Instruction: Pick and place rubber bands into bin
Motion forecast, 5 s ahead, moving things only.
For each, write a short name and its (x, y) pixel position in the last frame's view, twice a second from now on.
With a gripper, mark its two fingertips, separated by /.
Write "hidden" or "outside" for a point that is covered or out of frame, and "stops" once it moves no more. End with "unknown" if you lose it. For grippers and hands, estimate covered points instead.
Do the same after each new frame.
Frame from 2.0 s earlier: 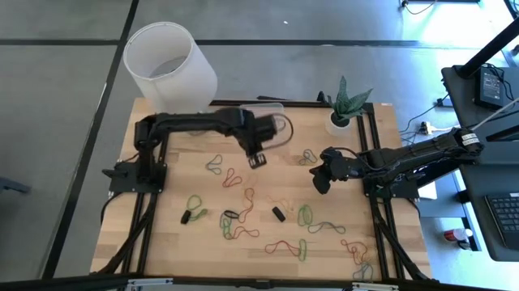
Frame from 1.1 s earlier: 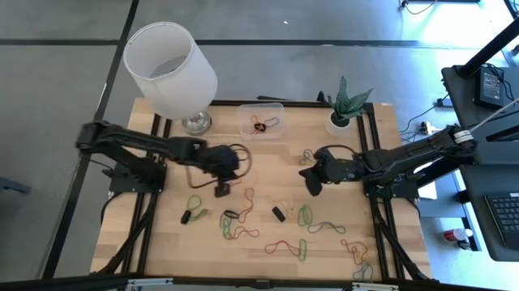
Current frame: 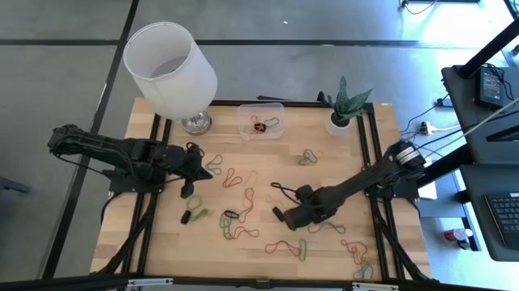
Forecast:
robot's right gripper: (304, 217)/(309, 215) (305, 220)/(310, 218) (304, 216)/(305, 216) (291, 192)/(291, 191) (272, 164)/(272, 164) (261, 139)/(262, 139) (266, 125)/(266, 125) (270, 112)/(270, 111) (267, 114)/(268, 114) (268, 117)/(270, 115) (267, 123)/(271, 120)

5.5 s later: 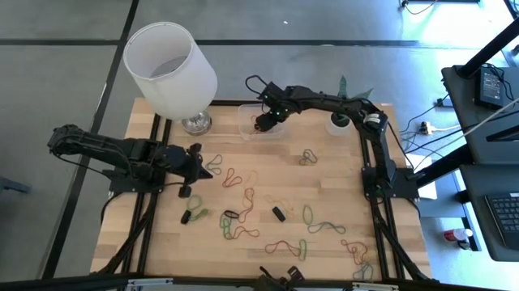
robot's left gripper: (213, 177)/(212, 178) (213, 177)/(213, 178) (214, 178)/(214, 178) (217, 177)/(217, 177) (222, 165)/(222, 166) (229, 172)/(229, 172) (237, 213)/(237, 213) (236, 211)/(237, 216) (232, 212)/(232, 216) (234, 209)/(234, 210) (254, 179)/(255, 179)
robot's right gripper: (268, 123)/(273, 120) (268, 121)/(273, 118) (292, 159)/(297, 156) (297, 196)/(301, 192) (300, 203)/(303, 198) (312, 214)/(313, 209) (317, 223)/(317, 222) (319, 223)/(319, 222) (319, 223)/(319, 223) (318, 224)/(318, 223) (314, 216)/(314, 216)

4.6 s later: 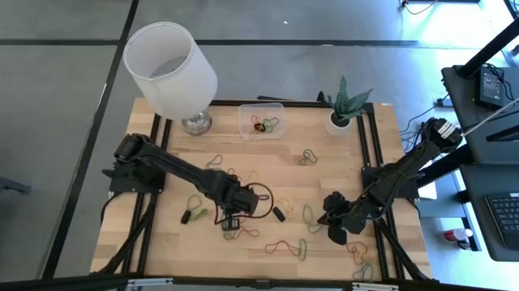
robot's left gripper: (236, 207)/(236, 207) (258, 169)/(258, 169) (260, 126)/(260, 126) (255, 124)/(255, 124) (253, 122)/(256, 126) (261, 118)/(262, 120) (268, 165)/(268, 165) (257, 201)/(257, 201) (237, 193)/(237, 193) (220, 186)/(220, 186) (212, 185)/(212, 185)
robot's right gripper: (318, 224)/(318, 223) (314, 216)/(314, 216) (308, 205)/(309, 205) (303, 195)/(303, 195) (302, 192)/(302, 192) (303, 193)/(303, 192) (303, 193)/(303, 192) (301, 199)/(301, 199) (312, 201)/(312, 200) (317, 211)/(317, 210) (316, 221)/(317, 221)

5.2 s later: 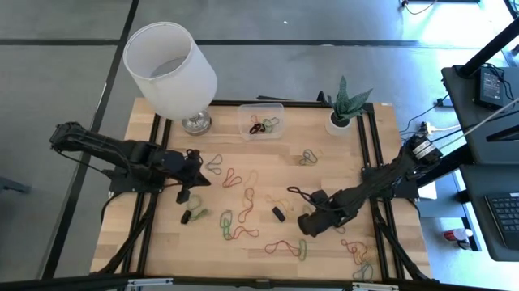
grey rubber band: (326, 228) (326, 228) (326, 228) hidden hidden hidden hidden hidden hidden (254, 125) (254, 125)
robot's left gripper: (210, 184)/(210, 185) (207, 190)/(207, 190) (205, 194)/(205, 194) (206, 194)/(206, 194) (209, 191)/(209, 191) (213, 173)/(213, 173) (214, 163)/(214, 163) (214, 162)/(214, 162) (214, 158)/(214, 158) (214, 158)/(214, 158) (213, 164)/(213, 164)
robot's right gripper: (319, 223)/(319, 223) (326, 226)/(332, 223) (329, 227)/(333, 224) (328, 226)/(328, 226) (302, 182)/(302, 182) (275, 127)/(275, 127) (254, 113)/(254, 113) (249, 118)/(249, 118) (250, 121)/(251, 120) (252, 121)/(255, 118) (261, 126)/(262, 124)

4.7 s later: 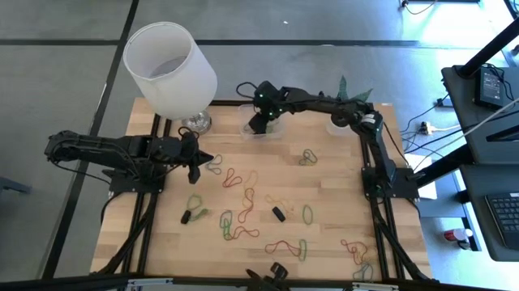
robot's left gripper: (214, 158)/(214, 158) (213, 167)/(213, 167) (221, 185)/(221, 185) (214, 199)/(214, 200) (202, 210)/(205, 216) (198, 217)/(198, 218) (220, 197)/(220, 197) (250, 133)/(250, 134) (263, 119)/(263, 119) (272, 127)/(272, 128) (274, 124)/(276, 129)
robot's right gripper: (256, 121)/(259, 117) (270, 135)/(270, 135) (304, 174)/(304, 174) (321, 188)/(321, 188) (322, 189)/(322, 189) (322, 191)/(323, 190) (323, 193)/(323, 192) (322, 190)/(322, 190) (320, 184)/(320, 183) stops

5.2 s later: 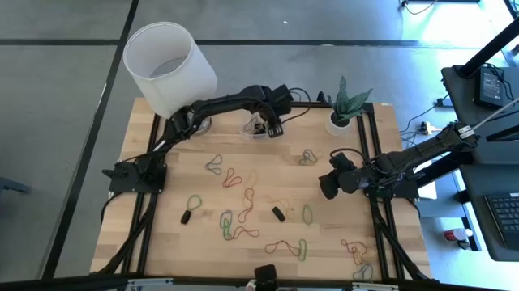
robot's left gripper: (275, 117)/(277, 123) (267, 136)/(268, 139) (279, 173)/(279, 173) (281, 180)/(281, 180) (263, 193)/(263, 193) (225, 183)/(225, 183) (216, 180)/(216, 180) stops
robot's right gripper: (319, 180)/(319, 180) (320, 182)/(320, 182) (320, 182)/(321, 182) (318, 186)/(318, 186) (317, 196)/(317, 196) (328, 225)/(328, 225) (343, 244)/(347, 240) (344, 246)/(349, 241) (344, 247)/(345, 246) (324, 235)/(324, 235) (310, 204)/(310, 204)

